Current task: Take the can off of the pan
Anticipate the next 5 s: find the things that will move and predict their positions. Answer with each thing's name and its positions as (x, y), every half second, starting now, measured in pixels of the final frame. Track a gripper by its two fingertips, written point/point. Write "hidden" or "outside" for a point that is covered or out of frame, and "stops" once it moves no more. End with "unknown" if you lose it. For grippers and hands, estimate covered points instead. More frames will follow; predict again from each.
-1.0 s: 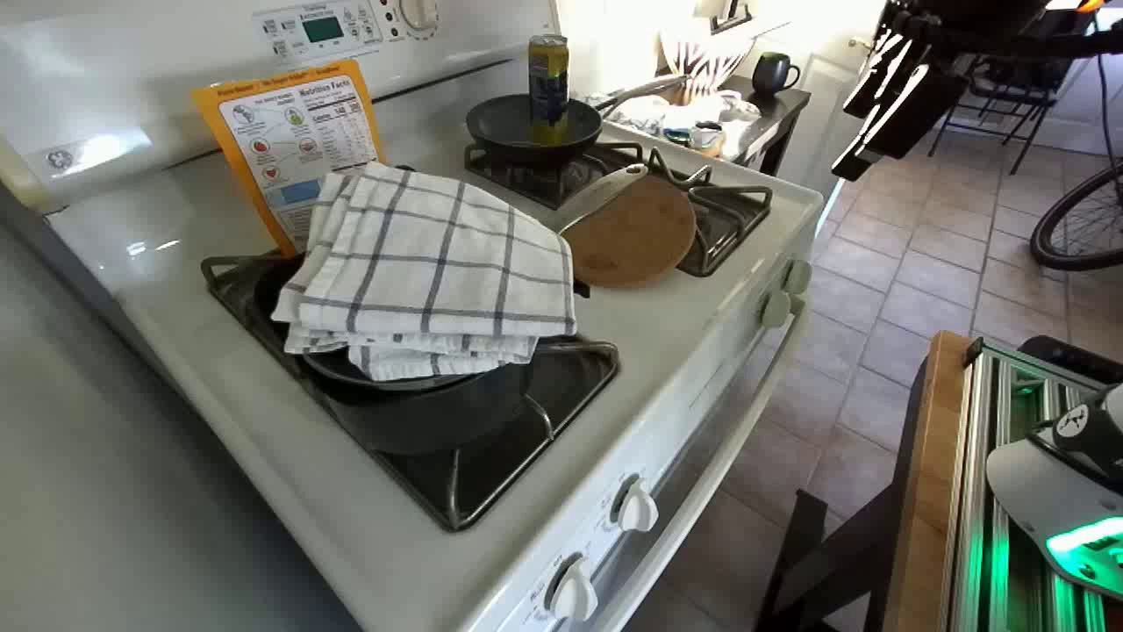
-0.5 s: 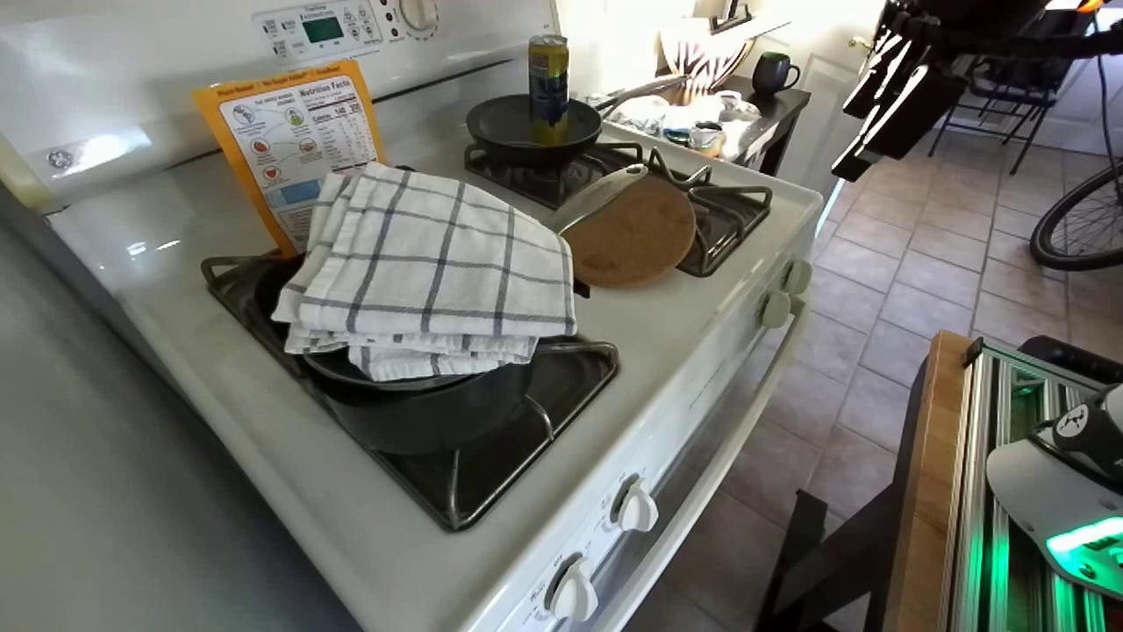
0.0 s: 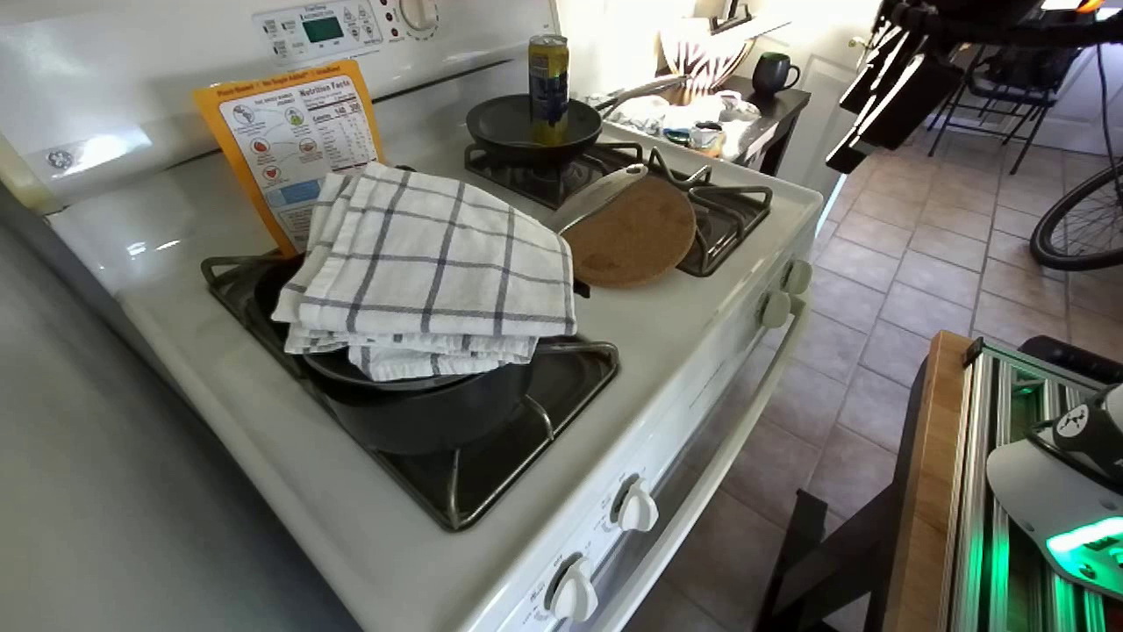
gripper: (844, 109)/(833, 165) (775, 59)/(753, 91) outside outside outside outside (585, 14)/(558, 24) (559, 24)/(530, 38) (573, 40)/(542, 52) (569, 53)/(542, 64) (558, 57)/(538, 66)

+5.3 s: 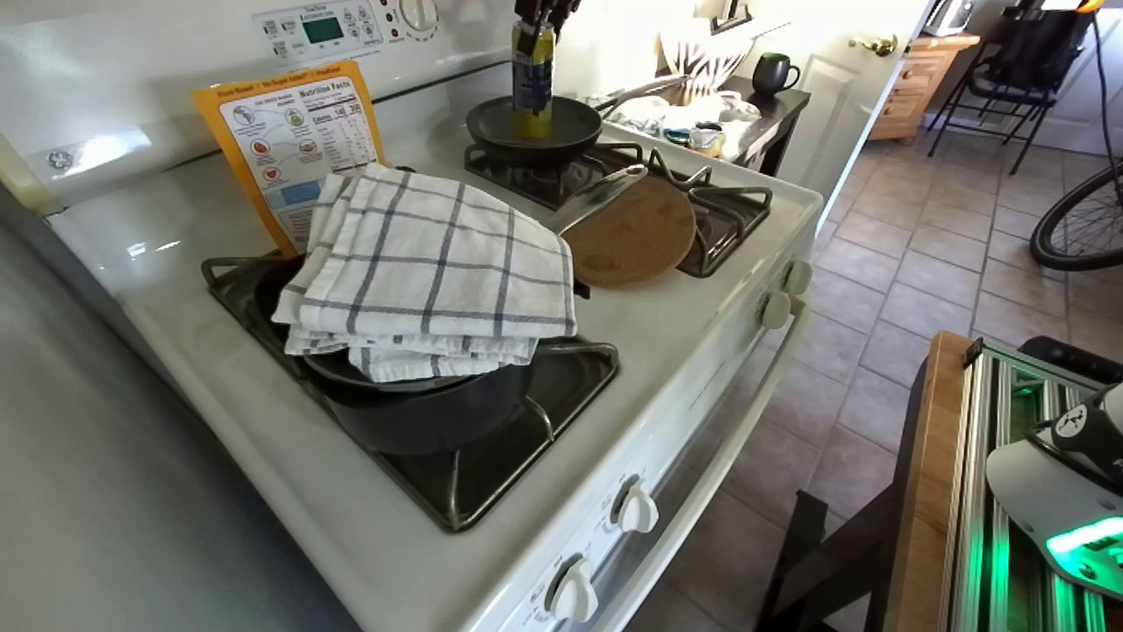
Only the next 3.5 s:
yellow and blue can: (532, 81) (506, 47) (484, 42) (472, 79) (473, 111) (474, 144) (474, 154) (474, 154)
gripper: (547, 44)/(527, 53) outside outside (494, 39)/(480, 51) (495, 81)/(480, 94) (483, 106)/(470, 123) (487, 119)/(471, 138) (488, 51)/(461, 70)

